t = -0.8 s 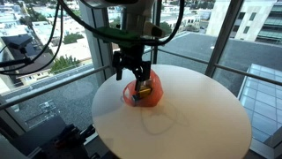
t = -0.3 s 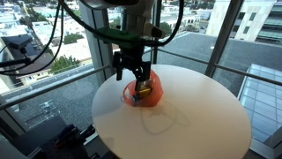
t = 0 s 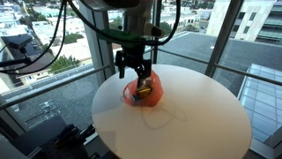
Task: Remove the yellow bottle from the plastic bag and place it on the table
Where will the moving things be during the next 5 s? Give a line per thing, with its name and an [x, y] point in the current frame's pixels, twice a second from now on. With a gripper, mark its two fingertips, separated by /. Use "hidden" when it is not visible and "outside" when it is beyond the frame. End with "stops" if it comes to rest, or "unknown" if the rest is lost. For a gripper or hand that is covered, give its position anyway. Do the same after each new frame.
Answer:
gripper: [138, 88]/[122, 79] [145, 79]/[131, 74] [149, 82]/[138, 76] [149, 83]/[139, 76] [148, 86]/[139, 79] [149, 90]/[140, 83] [150, 94]/[141, 86] [148, 96]/[140, 88] [145, 96]/[139, 90] [144, 95]/[139, 91] [142, 91]/[137, 87]

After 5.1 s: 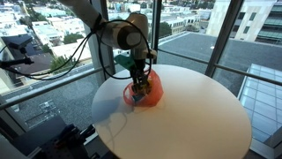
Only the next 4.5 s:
yellow bottle: [142, 87] [142, 84] [154, 91] [157, 105] [156, 111] [156, 115] stops
gripper: [140, 90]/[136, 86] [141, 87]/[136, 82] [151, 96]/[146, 90] [156, 112]/[152, 105] [157, 117]/[152, 111] [158, 115]/[150, 106] [154, 106]/[143, 96] [146, 95]/[134, 86] [143, 82]/[130, 74] [137, 74]/[124, 66]

